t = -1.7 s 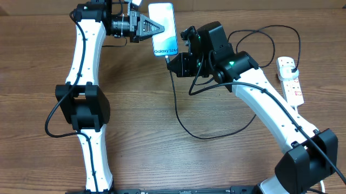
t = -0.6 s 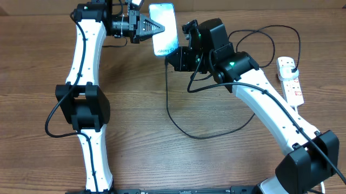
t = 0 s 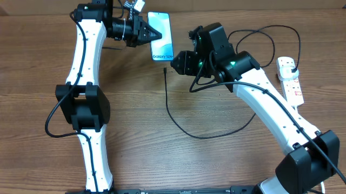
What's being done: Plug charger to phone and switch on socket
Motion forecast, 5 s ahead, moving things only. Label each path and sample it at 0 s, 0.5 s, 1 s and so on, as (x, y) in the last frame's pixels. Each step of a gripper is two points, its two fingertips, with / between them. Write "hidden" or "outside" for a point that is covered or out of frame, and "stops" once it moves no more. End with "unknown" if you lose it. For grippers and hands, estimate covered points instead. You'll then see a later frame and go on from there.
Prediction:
Galaxy S24+ phone: (161, 37) (142, 42) (127, 47) (125, 47) (125, 47) (125, 47) (125, 47) (125, 47) (126, 46) (133, 35) (139, 20)
robot's left gripper: (161, 36)/(161, 36) (142, 44)/(142, 44) (125, 47)/(126, 46) (124, 47)/(124, 47) (124, 47)/(124, 47) (124, 47)/(124, 47) (124, 47)/(124, 47) (124, 47)/(124, 47) (124, 47)/(124, 47) (134, 34)/(134, 34) (139, 13)/(139, 13)
robot's right gripper: (172, 65)/(186, 67) (180, 51)/(199, 55) (163, 54)/(176, 54) (163, 67)/(172, 66) (162, 74)/(170, 73) (166, 75)/(169, 74) (165, 75)/(168, 74) (164, 75)/(168, 75) (166, 75)/(166, 75) (164, 70)/(164, 70) (171, 50)/(171, 50)

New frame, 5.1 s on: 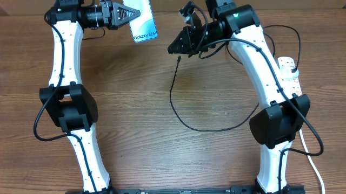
Galaxy S24+ phone: (140, 18) (138, 21) (130, 24) (126, 25) stops
black charger cable: (236, 74) (236, 74) (236, 74) (235, 76) (236, 79) (240, 83) (243, 88) stops
robot's left gripper: (139, 13)/(139, 13) (138, 20)/(138, 20) (130, 23)/(130, 23) (126, 24)/(126, 24) stops
robot's right gripper: (171, 51)/(171, 51) (184, 59)/(199, 63) (168, 97)/(180, 97) (169, 109)/(173, 109) (182, 127)/(182, 127) (189, 147)/(201, 144) (186, 110)/(204, 111) (191, 96)/(206, 98) (187, 95)/(197, 97) (192, 94)/(201, 95) (193, 97)/(200, 98)

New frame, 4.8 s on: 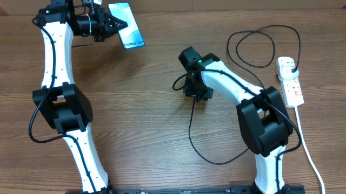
Galaxy S24+ phone: (126, 26) (126, 26) (126, 26) (126, 26) (127, 25) (132, 19) (140, 20) (149, 21) (158, 23) stops
black charger cable: (243, 88) (243, 88) (243, 88) (243, 88) (242, 87) (237, 82) (235, 79) (234, 77) stops
robot's left gripper: (126, 25)/(126, 25) (126, 25)/(126, 25) (126, 25)/(126, 25) (126, 25)/(126, 25) (127, 23)/(127, 23) (130, 15)/(130, 15) (147, 17)/(147, 17) (149, 18)/(149, 18) (157, 20)/(157, 20) stops
robot's right gripper: (192, 95)/(200, 97) (194, 98)/(199, 99) (194, 98)/(198, 99) (195, 98)/(196, 98) (189, 97)/(189, 97) (168, 80)/(168, 80) (160, 74)/(160, 74) (162, 63)/(162, 63) (162, 63)/(162, 63) stops

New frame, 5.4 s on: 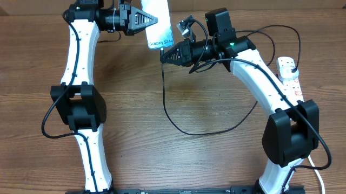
Galaxy S24+ phone: (157, 22) (157, 22) (157, 22) (158, 23) (158, 23) (158, 23) (145, 29) (138, 33) stops
black charger cable: (234, 74) (234, 74) (234, 74) (234, 74) (234, 74) (234, 75) (239, 83) (246, 93) stops
robot's left gripper: (157, 20)/(157, 20) (157, 20)/(157, 20) (157, 20)/(157, 20) (158, 20)/(158, 20) (158, 20)/(158, 20) (158, 20)/(158, 20) (146, 25)/(146, 25) (137, 33)/(137, 32) stops
robot's right gripper: (162, 60)/(162, 60) (162, 59)/(162, 59) (162, 60)/(162, 60) (162, 60)/(162, 60) (163, 59)/(163, 59) (165, 59)/(165, 59) (178, 80)/(178, 80) (191, 119)/(191, 119) (194, 114)/(209, 113) (188, 116)/(188, 116) (192, 111)/(192, 111)

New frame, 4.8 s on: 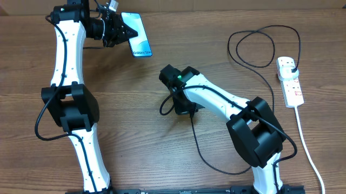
Galaxy S24+ phone: (137, 35) (137, 35) (137, 35) (137, 35) (137, 35) (137, 35) (137, 36) (137, 36) (137, 35) (138, 34) (142, 26)
black charger cable: (246, 93) (246, 93) (246, 93) (246, 93) (245, 93) (245, 93) (245, 93) (245, 93) (245, 92) (245, 92) (241, 87)
robot's left gripper: (137, 34)/(137, 34) (137, 34)/(137, 34) (137, 34)/(137, 34) (137, 34)/(137, 34) (137, 34)/(137, 34) (137, 35)/(137, 35) (137, 35)/(137, 35) (137, 35)/(137, 35) (137, 35)/(137, 35) (138, 34)/(138, 34) (143, 23)/(143, 23)
robot's right gripper: (191, 110)/(191, 110) (192, 113)/(193, 113) (193, 113)/(193, 113) (188, 114)/(208, 112) (184, 116)/(205, 112) (183, 122)/(191, 119) (185, 122)/(190, 120) (186, 121)/(190, 120) (190, 120)/(191, 119) (189, 120)/(189, 120) (175, 103)/(175, 103)

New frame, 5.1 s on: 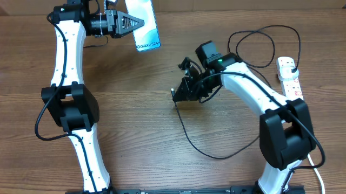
black charger cable: (240, 86) (237, 83) (236, 81) (236, 89) (244, 99) stops
robot's right gripper: (174, 99)/(174, 99) (167, 91)/(167, 91) (164, 87)/(164, 87) (164, 114)/(164, 114) (185, 144)/(188, 143) (186, 143)/(193, 141) (182, 147)/(190, 144) (182, 147)/(186, 146) (181, 146)/(186, 144) (182, 141)/(185, 140) (183, 142)/(187, 140)

